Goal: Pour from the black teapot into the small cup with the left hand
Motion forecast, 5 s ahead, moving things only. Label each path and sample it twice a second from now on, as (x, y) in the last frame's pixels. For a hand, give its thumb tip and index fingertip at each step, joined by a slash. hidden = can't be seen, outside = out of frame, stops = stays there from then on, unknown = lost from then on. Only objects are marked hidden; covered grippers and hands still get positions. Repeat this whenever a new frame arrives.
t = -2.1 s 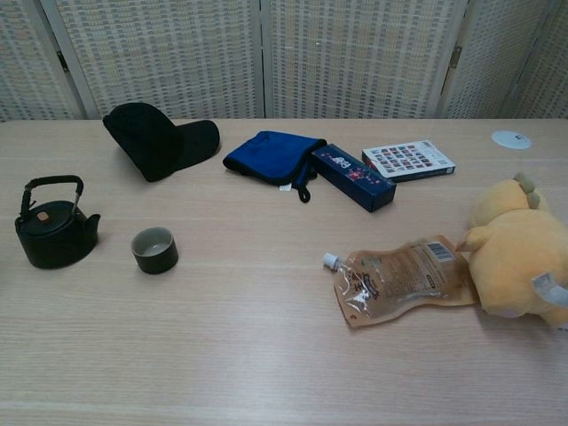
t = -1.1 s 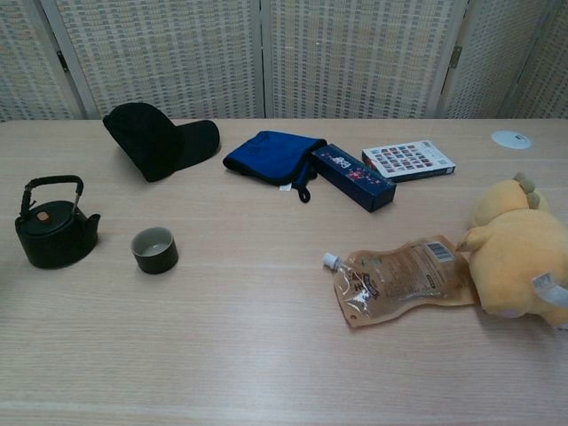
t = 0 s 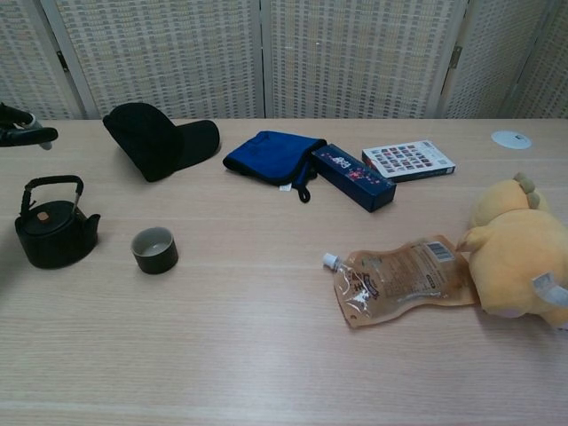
black teapot: (56, 228) (56, 228) (56, 228) (54, 233) (53, 233) (51, 235) (54, 241) (54, 241) (54, 241) (56, 234) (60, 222)
left robot hand: (56, 134)/(48, 147) (68, 158)/(51, 176) (75, 169)/(54, 186) (77, 174)/(51, 196) (68, 162)/(44, 188) (35, 159)/(18, 185) (9, 223)/(11, 191) (13, 253)/(48, 192) (23, 259)/(63, 193) (25, 253)/(63, 188) (21, 237)/(56, 176)

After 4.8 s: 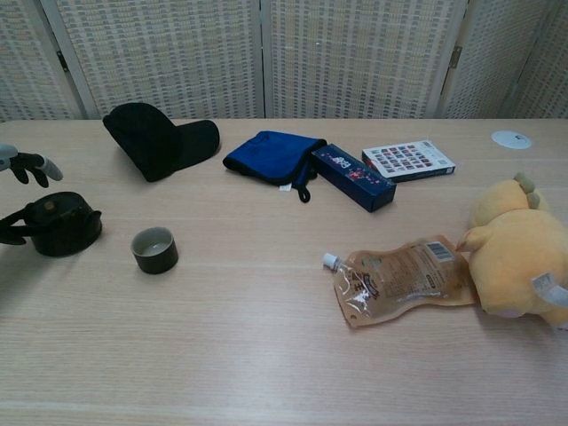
left robot hand: (24, 241)/(59, 178) (17, 230)/(50, 173) (11, 232)/(39, 183) (12, 241)/(37, 198) (13, 253)/(39, 210) (18, 261)/(40, 217) (18, 266)/(39, 226) (19, 275)/(39, 237) (20, 283)/(35, 248) (22, 284)/(22, 255) (49, 255)/(22, 242)

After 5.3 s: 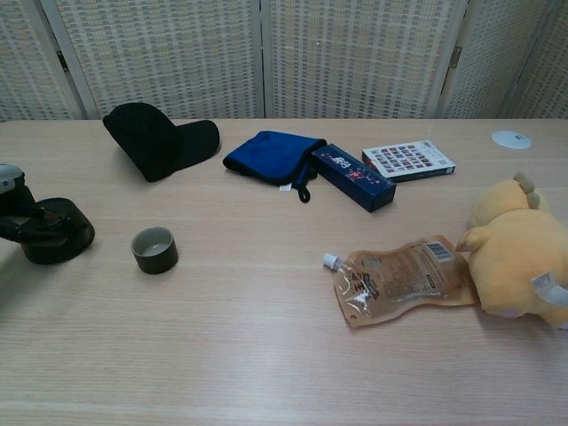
black teapot: (52, 231) (24, 249) (21, 232) (28, 217) (32, 215) (44, 216) (52, 217) (71, 217) (84, 213) (91, 209) (96, 208)
left robot hand: (65, 238)/(21, 234) (56, 197)/(3, 195) (47, 175)/(1, 173) (51, 161)/(3, 162) (51, 158)/(4, 161) (65, 169)/(8, 164) (76, 172)/(18, 168) (97, 175)/(39, 168) (114, 178)/(59, 170) (122, 183)/(71, 174) (130, 187)/(78, 177)

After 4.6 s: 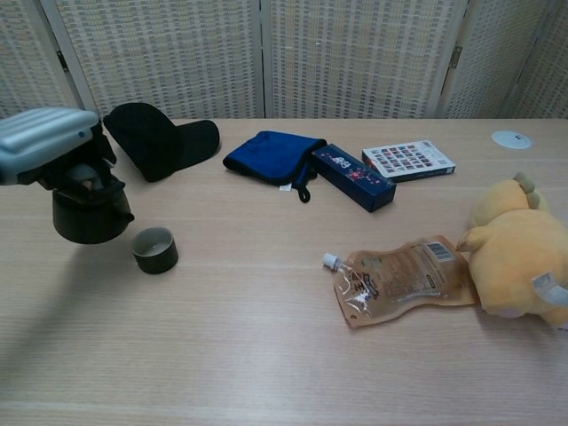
black teapot: (91, 209) (98, 208) (99, 200) (102, 195) (106, 195) (109, 195) (109, 194) (106, 192) (105, 190) (105, 189) (109, 196)
left robot hand: (123, 185)/(73, 175) (131, 187)/(79, 178) (135, 185)/(83, 177) (140, 187)/(88, 179) (145, 193)/(95, 187) (148, 196)/(98, 191) (147, 196)/(98, 191) (146, 193)/(95, 189) (144, 193)/(92, 187) (144, 192)/(92, 186) (148, 192)/(96, 184)

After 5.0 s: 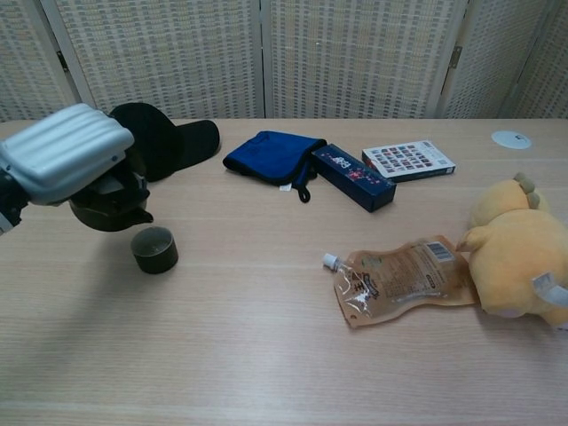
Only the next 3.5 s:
black teapot: (109, 196) (117, 189) (95, 186) (73, 190) (63, 205) (59, 221) (57, 231) (57, 235)
left robot hand: (148, 192)/(96, 184) (146, 166)/(91, 159) (114, 147)/(57, 141) (88, 136)/(34, 136) (82, 150)/(30, 151) (83, 173)/(32, 171) (88, 186)/(37, 185) (86, 192)/(55, 191)

